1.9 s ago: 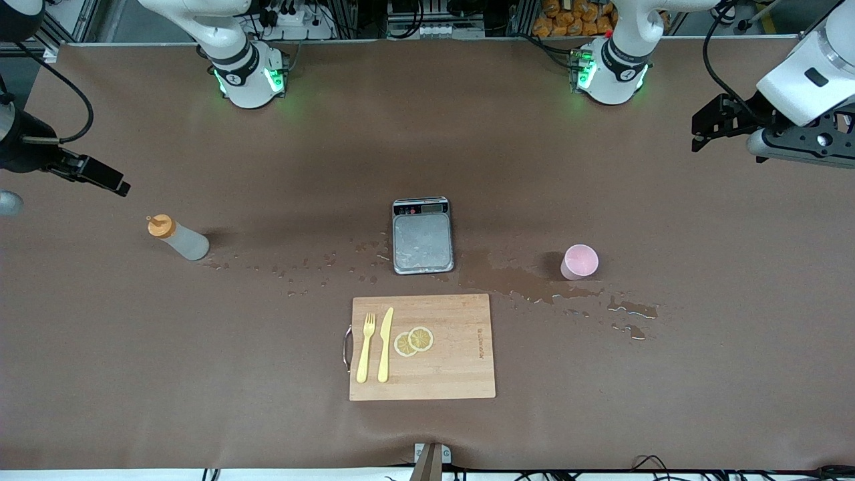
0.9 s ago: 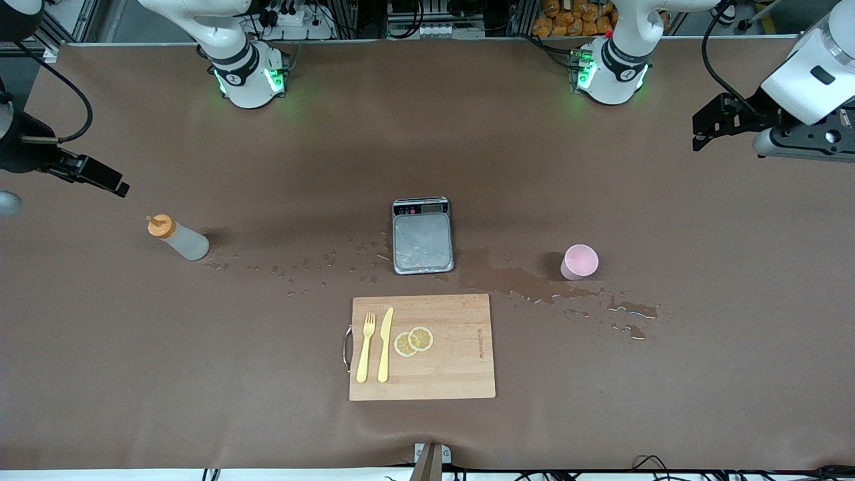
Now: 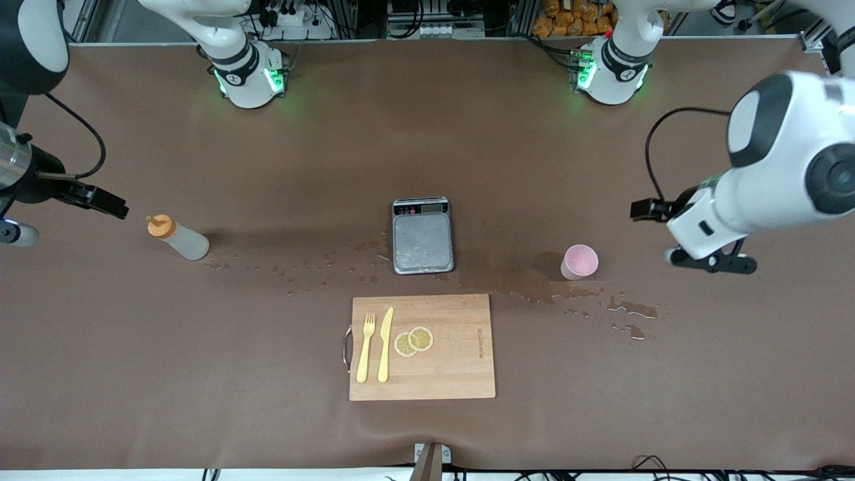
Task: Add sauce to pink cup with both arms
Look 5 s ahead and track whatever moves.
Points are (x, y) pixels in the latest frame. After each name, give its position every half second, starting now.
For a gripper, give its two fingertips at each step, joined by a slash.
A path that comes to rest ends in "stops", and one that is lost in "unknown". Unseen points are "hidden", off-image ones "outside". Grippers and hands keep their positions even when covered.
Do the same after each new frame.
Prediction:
pink cup: (578, 262) (578, 262) (578, 262) (578, 262) (578, 262) (581, 263) (581, 259) (539, 245) (496, 241) (454, 237) (421, 234)
robot's left gripper: (637, 216)/(684, 221) (605, 255)/(646, 258) (586, 256)/(623, 260) (577, 261)/(611, 263) (583, 261)/(592, 262) (595, 269)/(596, 269) (595, 262)/(597, 262) (539, 239)/(541, 239) (458, 224)/(460, 223) (438, 237)/(439, 236) (433, 233)/(434, 232)
robot's right gripper: (74, 199)/(123, 213) (68, 203)/(113, 218) (63, 201)/(95, 222) (73, 207)/(94, 232) (97, 217)/(99, 246) (130, 218)/(132, 252) (150, 220)/(153, 253) (163, 221)/(166, 254) (174, 220)/(178, 252) (186, 222)/(191, 252) (190, 228)/(193, 245)

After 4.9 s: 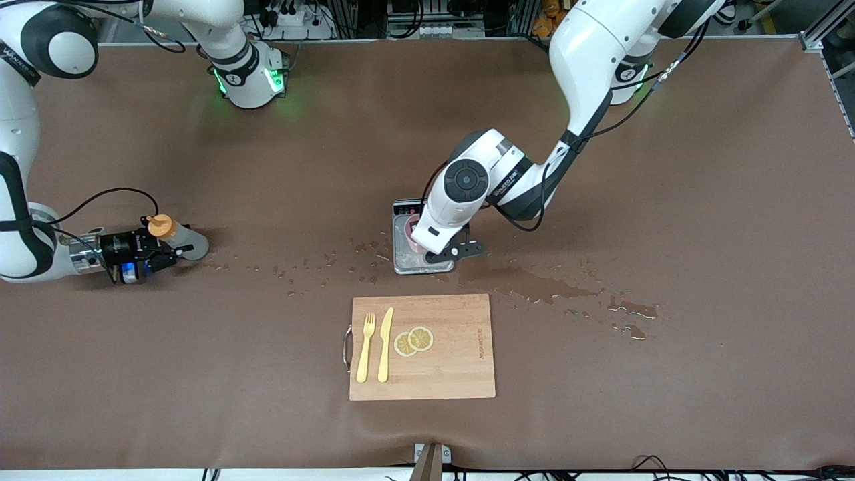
sauce bottle with orange cap: (182, 239) (180, 239) (184, 244) (195, 248) (233, 241) (272, 234) (305, 227) (323, 220) (347, 209) (344, 201) (341, 198)
robot's left gripper: (432, 232)/(434, 232) (430, 233)/(436, 232) (413, 236)/(444, 230) (420, 243)/(459, 235) (509, 240)/(552, 235) (619, 250)/(665, 250) (663, 217)/(715, 218) (677, 179)/(734, 181) (689, 159)/(748, 160) (703, 153)/(760, 153) (704, 157)/(761, 158)
robot's right gripper: (190, 227)/(193, 245) (189, 228)/(191, 243) (193, 233)/(197, 249) (203, 236)/(209, 254) (237, 231)/(243, 250) (270, 224)/(275, 242) (305, 210)/(308, 227) (315, 205)/(315, 223) (339, 190)/(337, 207) (331, 179)/(328, 197) (324, 181)/(320, 198)

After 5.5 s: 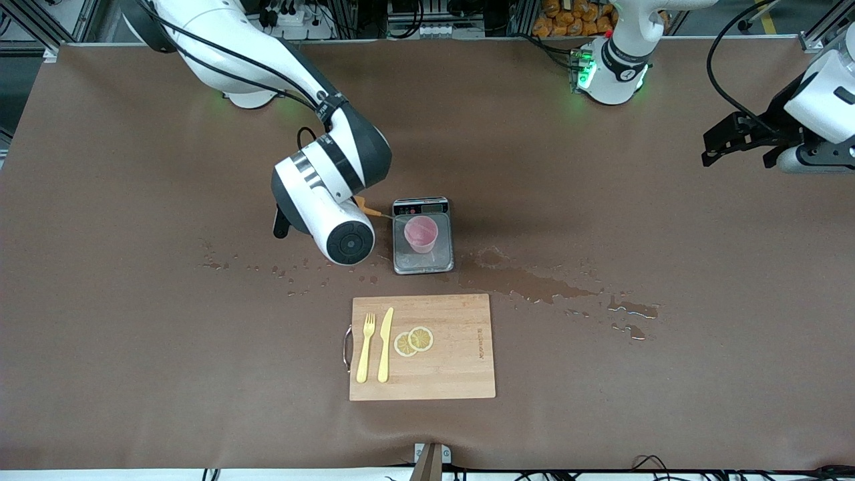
sauce bottle with orange cap: (338, 202) (339, 205) (318, 215) (286, 216) (255, 217) (231, 221) (209, 226) (190, 234) (173, 240) (181, 240) (187, 242)
robot's right gripper: (321, 189)/(318, 204) (323, 192)/(320, 207) (310, 199)/(308, 216) (273, 204)/(277, 224) (253, 205)/(261, 225) (231, 212)/(241, 231) (212, 217)/(222, 235) (174, 223)/(184, 239) (180, 228)/(186, 243) (188, 229)/(193, 243) (191, 228)/(198, 248)

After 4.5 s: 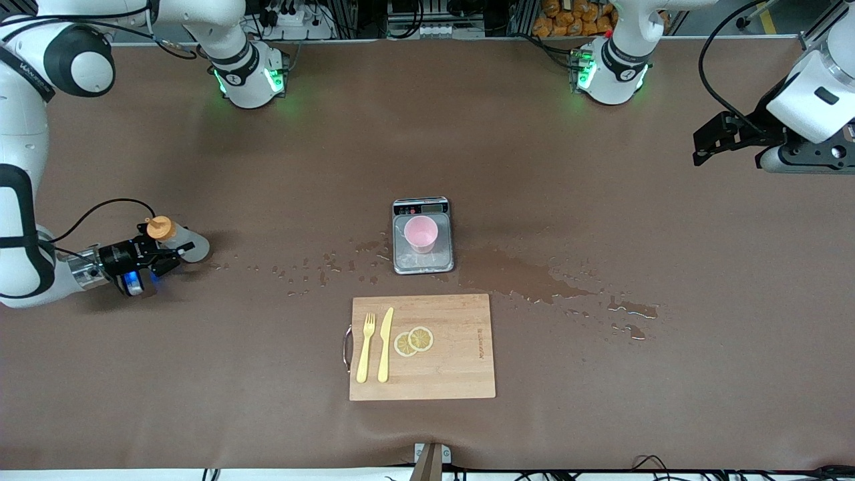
robot's right gripper: (188, 229)/(193, 243) (190, 228)/(198, 249) (177, 229)/(187, 258) (154, 232)/(168, 263) (125, 232)/(142, 264) (114, 230)/(138, 262) (116, 224)/(146, 255) (116, 205)/(154, 234) (84, 187)/(128, 209) (69, 165)/(116, 181) (57, 159)/(104, 174)

